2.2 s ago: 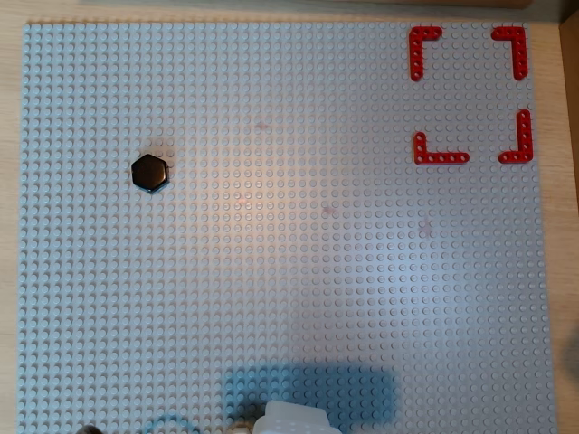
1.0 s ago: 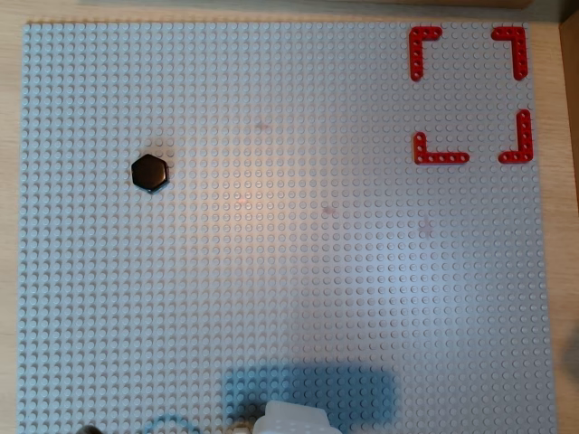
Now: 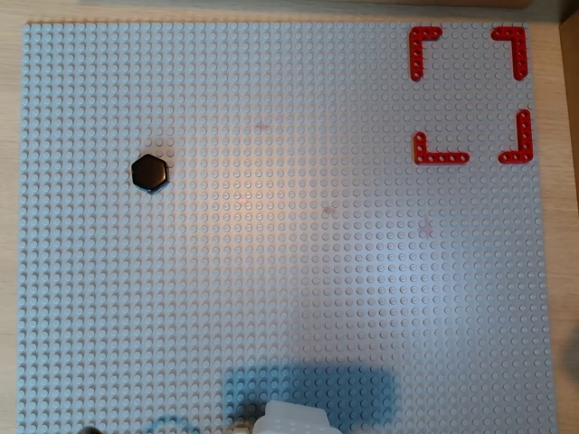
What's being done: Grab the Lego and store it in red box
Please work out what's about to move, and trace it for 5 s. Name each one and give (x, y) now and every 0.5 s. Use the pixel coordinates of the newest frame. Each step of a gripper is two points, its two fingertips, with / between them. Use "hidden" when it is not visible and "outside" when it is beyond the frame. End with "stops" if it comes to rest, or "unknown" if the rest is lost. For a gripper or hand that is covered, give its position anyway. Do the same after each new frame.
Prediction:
white robot gripper: outside (194, 398)/(222, 389) (172, 301)/(200, 288) (143, 181)/(174, 163) (148, 172)/(187, 149) (125, 181)/(169, 154) (110, 192)/(154, 159) (102, 198)/(147, 163) (106, 196)/(150, 162) (113, 185)/(157, 154) (128, 183)/(167, 158)

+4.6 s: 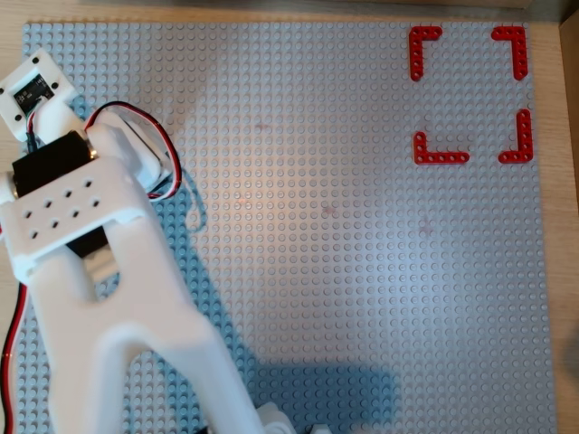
white robot gripper: (111, 181)/(156, 150) (132, 184)/(170, 160) (135, 182)/(166, 162) (196, 144)/(234, 125) (258, 107)/(301, 88) (452, 153)/(503, 156) (482, 146)/(529, 152) (482, 203)/(526, 212) (456, 241)/(495, 251) (436, 255)/(473, 265) (424, 258)/(460, 268)

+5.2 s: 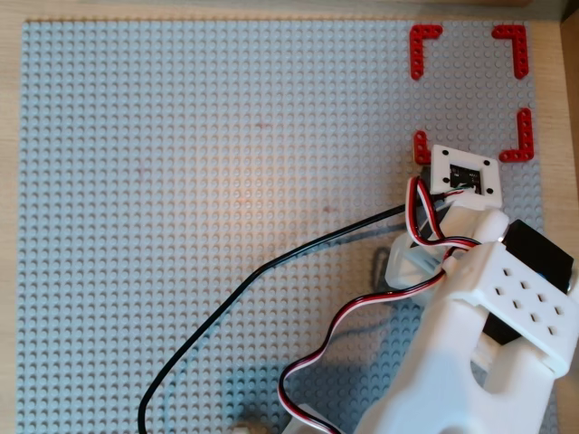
white robot gripper: (419, 259)/(455, 269) (423, 258)/(460, 268) (425, 215)/(462, 225) (424, 145)/(462, 156) (428, 102)/(470, 114) (424, 99)/(468, 112) (380, 109)/(430, 116) (386, 106)/(436, 114) (384, 106)/(433, 113) (386, 105)/(431, 112) (416, 100)/(458, 110)

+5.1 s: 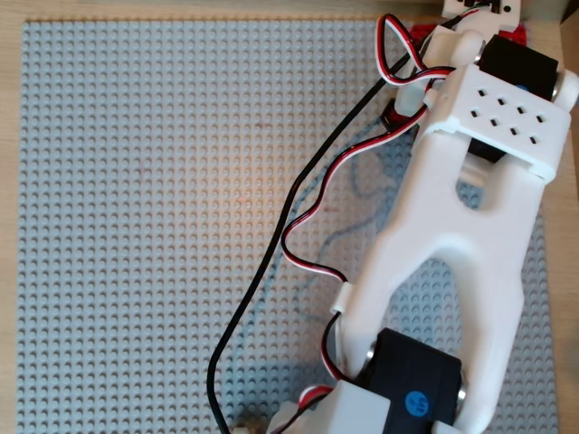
black hexagonal Lego piece: (398, 117) (398, 117) hidden hidden hidden hidden hidden (486, 137) stops
white robot gripper: (423, 99)/(464, 109) (395, 99)/(439, 108) (378, 99)/(423, 106) (378, 105)/(421, 112) (383, 108)/(420, 115) (427, 108)/(464, 118) (476, 114)/(514, 130) (499, 99)/(537, 120) (475, 208)/(501, 230) (345, 400)/(371, 414) outside

